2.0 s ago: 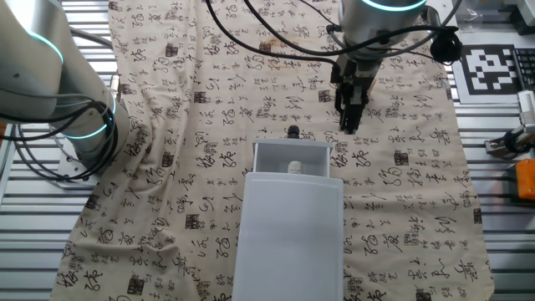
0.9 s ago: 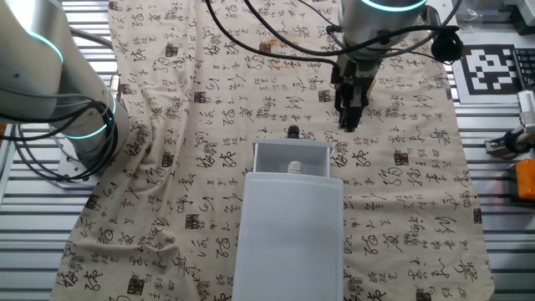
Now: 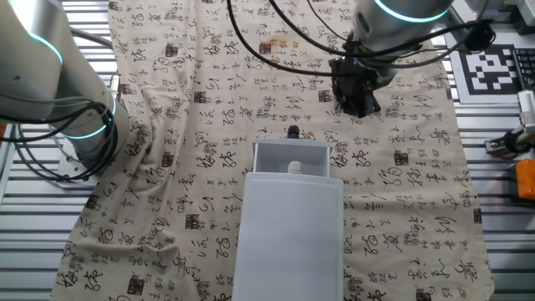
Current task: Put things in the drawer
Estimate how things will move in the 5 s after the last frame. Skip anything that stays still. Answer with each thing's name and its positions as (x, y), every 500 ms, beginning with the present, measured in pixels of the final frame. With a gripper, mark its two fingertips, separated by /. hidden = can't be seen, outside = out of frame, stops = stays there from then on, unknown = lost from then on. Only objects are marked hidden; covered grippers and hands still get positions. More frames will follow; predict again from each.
gripper: (339, 107)/(341, 111) (340, 109)/(340, 109) (340, 109)/(340, 109) (340, 109)/(340, 109) (340, 109)/(340, 109) (343, 106)/(343, 106) (361, 80)/(370, 89) (360, 72)/(378, 89) (353, 71)/(371, 88) (350, 74)/(368, 91) (350, 75)/(368, 91)

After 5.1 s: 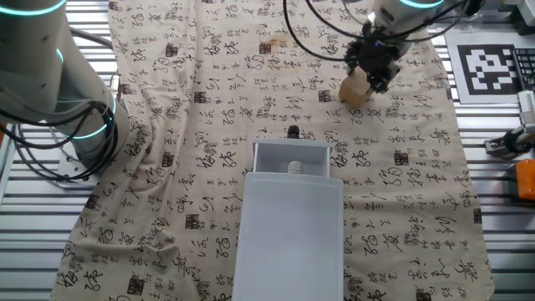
wooden block: (357, 88) (355, 91) (341, 106) (316, 124) (308, 133) (308, 137) (308, 141) (306, 146) (304, 151) (302, 157) (301, 159)
gripper: (352, 74)/(369, 91) (350, 78)/(369, 95) (333, 94)/(353, 114) (299, 115)/(318, 137) (304, 114)/(319, 138) (306, 113)/(315, 139) (306, 121)/(315, 147) (307, 130)/(318, 155) (303, 138)/(314, 163) (297, 142)/(309, 166) (295, 144)/(309, 167)

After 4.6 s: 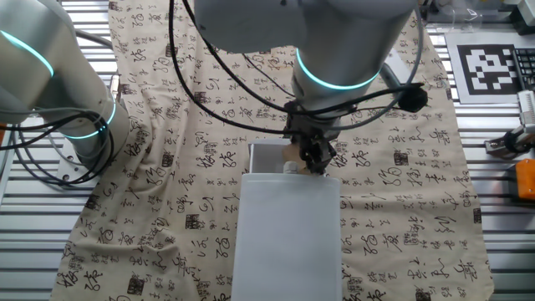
wooden block: (302, 158) (301, 159) (301, 160) (302, 163) (304, 166) (305, 168) (305, 168) (304, 171) (303, 175) (302, 178) (302, 180)
white drawer with black knob: (288, 169) (288, 169) (288, 169) (288, 169) (288, 169) (288, 169) (288, 169) (288, 172) (286, 176) (286, 179) (286, 181)
gripper: (296, 143)/(308, 166) (296, 145)/(310, 168) (294, 146)/(310, 168) (295, 147)/(313, 169) (297, 122)/(312, 144) (304, 123)/(307, 127) (301, 125)/(301, 125) (295, 134)/(295, 134) (292, 141)/(292, 141) (287, 150)/(287, 150) (286, 147)/(286, 147)

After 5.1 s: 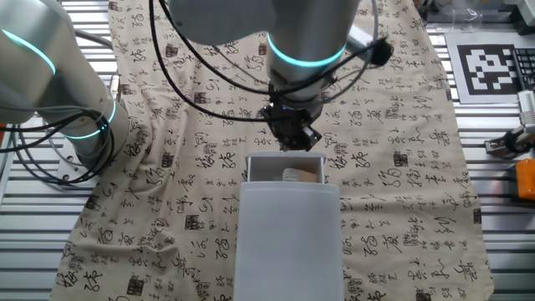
white drawer with black knob: (286, 181) (286, 181) (286, 181) (286, 186) (285, 196) (284, 201) (284, 201) (284, 201) (284, 201) (285, 207) hidden
gripper: (286, 147)/(286, 147) (301, 139)/(301, 139) (301, 145)/(301, 145) (298, 153)/(298, 153) (294, 164)/(294, 164) (291, 167)/(291, 167) (292, 153)/(292, 153) (291, 147)/(291, 147) (289, 151)/(289, 151) (285, 158)/(285, 158) (285, 166)/(285, 166)

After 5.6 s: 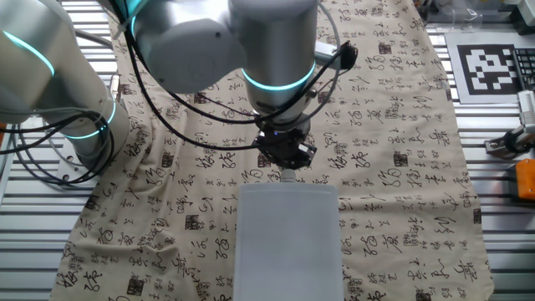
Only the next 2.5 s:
gripper: (286, 170)/(286, 170) (285, 172)/(285, 172) (285, 179)/(285, 179) (286, 171)/(286, 171) (287, 152)/(287, 152) (285, 127)/(285, 127)

